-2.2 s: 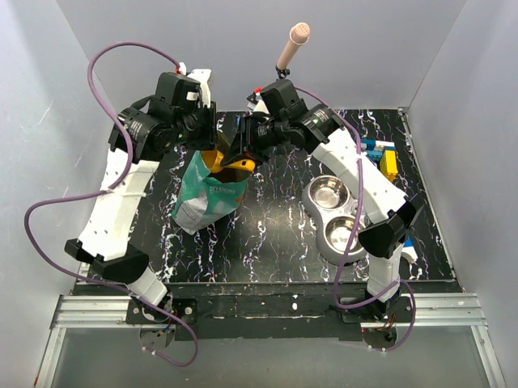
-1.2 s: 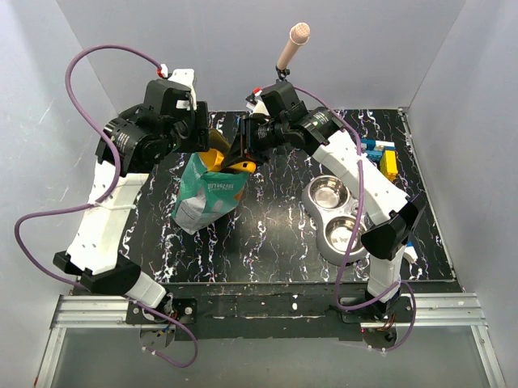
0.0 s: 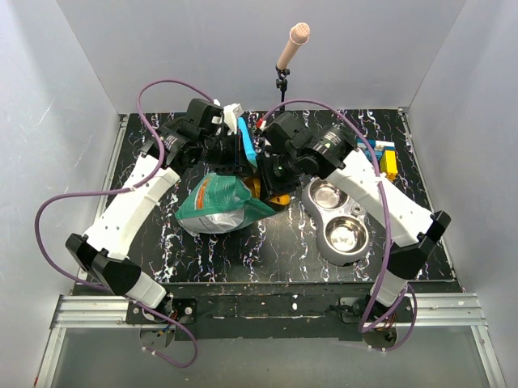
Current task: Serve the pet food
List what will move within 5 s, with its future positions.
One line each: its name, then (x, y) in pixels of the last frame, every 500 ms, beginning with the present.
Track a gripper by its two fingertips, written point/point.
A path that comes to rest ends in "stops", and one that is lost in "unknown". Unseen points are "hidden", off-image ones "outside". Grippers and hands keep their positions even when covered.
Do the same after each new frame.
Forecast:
green pet food bag: (224, 204) (213, 200) (193, 202) (189, 203) (191, 205) (196, 207) (200, 207) (203, 208) stops
yellow scoop: (261, 192) (242, 188) (224, 192) (237, 196) (246, 198) (255, 202) (262, 203) (270, 203) (277, 203) (279, 203) (282, 203)
robot's left gripper: (251, 173)/(252, 173) (241, 166)/(242, 166) (229, 175)/(231, 175) (212, 172)/(214, 172) (216, 175)/(218, 175) (224, 180)/(226, 180) (228, 179)/(230, 179) (234, 178)/(235, 178) stops
robot's right gripper: (263, 198)/(270, 196) (237, 197)/(243, 195) (220, 196)/(222, 196) (247, 198)/(249, 199) (256, 202)/(257, 204) (266, 206)/(267, 209) (270, 205)/(270, 208) (282, 207)/(282, 210) (291, 209)/(291, 213) (291, 207)/(290, 211) (296, 210)/(295, 214)

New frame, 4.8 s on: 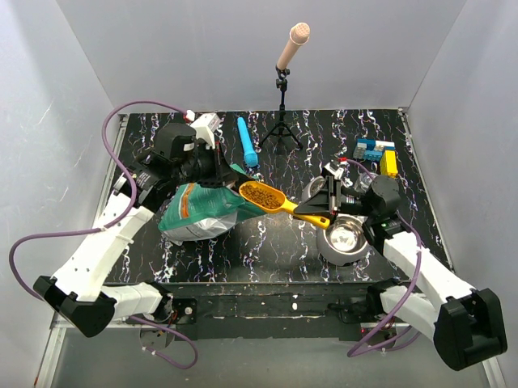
yellow scoop: (280, 203) (286, 204) (295, 200) (309, 192) (324, 192) (332, 200) (335, 210) (338, 213) (339, 209) stops
robot's left gripper: (237, 176)/(238, 177) (235, 174)/(236, 174) (233, 170)/(235, 170) (218, 160)/(220, 160) (215, 159)/(217, 159) stops
robot's right gripper: (294, 209)/(293, 212) (300, 212)/(299, 215) (306, 209)/(305, 212) (320, 199)/(319, 202) (332, 199)/(331, 203) (335, 207)/(335, 211) (337, 212)/(336, 217) (340, 215)/(340, 221) (340, 213)/(341, 219) (342, 205)/(342, 211) (342, 204)/(343, 211)

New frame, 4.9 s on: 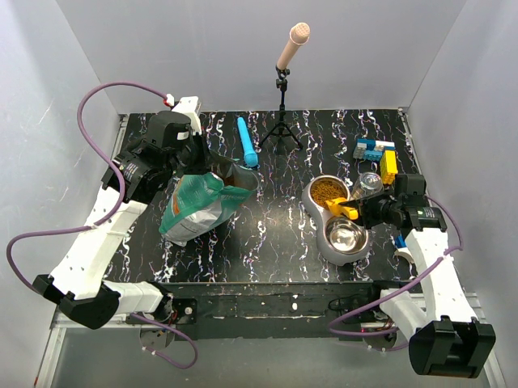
green pet food bag: (206, 200) (206, 200) (206, 200) (207, 201) (210, 204) (216, 200) (219, 199) (221, 203) (223, 205) stops
yellow scoop: (340, 208) (339, 207) (338, 208) (339, 207) (340, 206) (335, 214) (332, 207) (321, 202) (313, 200) (307, 197) (299, 194)
robot's left gripper: (212, 159)/(214, 159) (212, 159)/(214, 159) (213, 159)/(215, 159) (214, 162)/(215, 162) (219, 168)/(221, 168) (223, 160)/(225, 160) (229, 160)/(230, 160) (242, 165)/(243, 165) (262, 174)/(264, 174) (259, 173)/(261, 174) (257, 177)/(259, 177)
robot's right gripper: (342, 205)/(343, 212) (339, 204)/(340, 210) (338, 205)/(340, 212) (340, 204)/(341, 211) (340, 205)/(341, 211) (335, 219)/(337, 225) (334, 217)/(336, 221) (331, 213)/(332, 214) (315, 216)/(317, 218) (315, 212)/(318, 214) (309, 202)/(312, 204)

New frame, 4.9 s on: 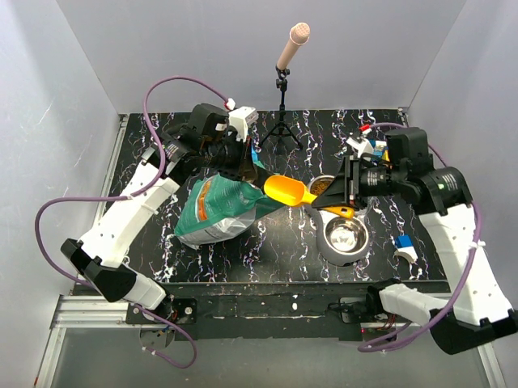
green pet food bag: (225, 207) (229, 208) (231, 209) (218, 211) (200, 213) (205, 212) (207, 211) (210, 211) (215, 211) (220, 212) (225, 212)
yellow scoop: (301, 195) (285, 190) (269, 188) (254, 199) (238, 203) (251, 200) (264, 198) (268, 199) (274, 201) (279, 203) (286, 205)
robot's left gripper: (257, 176)/(258, 176) (263, 179)/(264, 180) (265, 175)/(267, 176) (258, 182)/(260, 182) (245, 189)/(246, 189) (236, 175)/(238, 176) (232, 172)/(234, 172) (236, 171)/(238, 172) (239, 171)/(241, 171) (244, 172)/(245, 172) (251, 175)/(253, 175)
robot's right gripper: (312, 204)/(316, 206) (288, 193)/(293, 195) (272, 198)/(279, 198) (249, 211)/(254, 211) (228, 210)/(230, 212) (255, 206)/(255, 207) (275, 208)/(276, 210) (269, 204)/(270, 207) (281, 202)/(283, 205) (285, 208)/(287, 211) (296, 214)/(296, 217)

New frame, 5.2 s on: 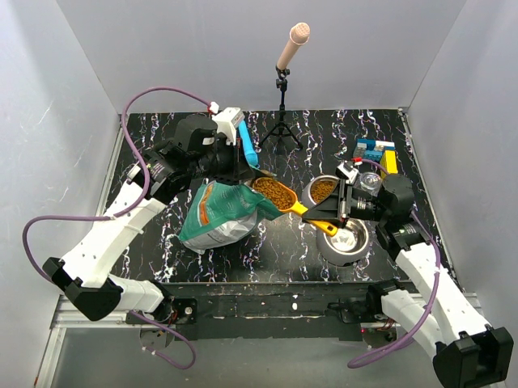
yellow scoop: (289, 205) (295, 208) (298, 210) (301, 214) (302, 215) (303, 213) (304, 210) (309, 206) (319, 199) (330, 196) (339, 202)
robot's left gripper: (253, 173)/(254, 174) (256, 175)/(257, 176) (257, 177)/(258, 177) (257, 177)/(259, 177) (257, 176)/(258, 176) (256, 175)/(258, 175) (252, 169)/(253, 169) (247, 166)/(249, 167) (233, 160)/(234, 160) stops
robot's right gripper: (302, 214)/(302, 216) (308, 217)/(307, 220) (311, 221)/(311, 224) (313, 225)/(313, 227) (315, 225)/(314, 228) (315, 223)/(315, 226) (317, 222)/(316, 225) (321, 218)/(320, 220) (327, 211)/(326, 214) (333, 206)/(333, 210) (340, 209)/(340, 214)

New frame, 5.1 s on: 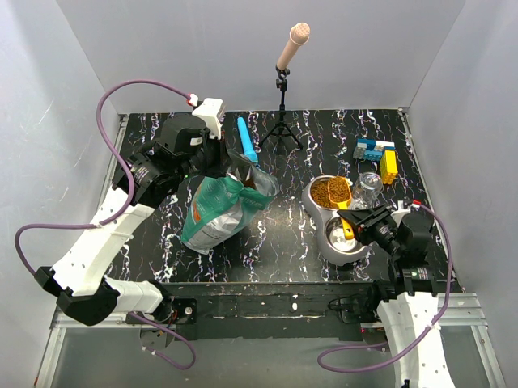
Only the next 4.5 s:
yellow scoop: (342, 204) (341, 211) (342, 220) (343, 230) (344, 238) (345, 246) (349, 251) (352, 251) (355, 244) (358, 237)
robot's right gripper: (340, 211)/(341, 215) (340, 217)/(340, 221) (340, 227)/(341, 231) (340, 236)/(341, 241) (341, 241)/(342, 246) (342, 250)/(343, 256) (346, 253)/(347, 259) (348, 252)/(351, 259) (353, 241)/(356, 247) (355, 237)/(360, 243)

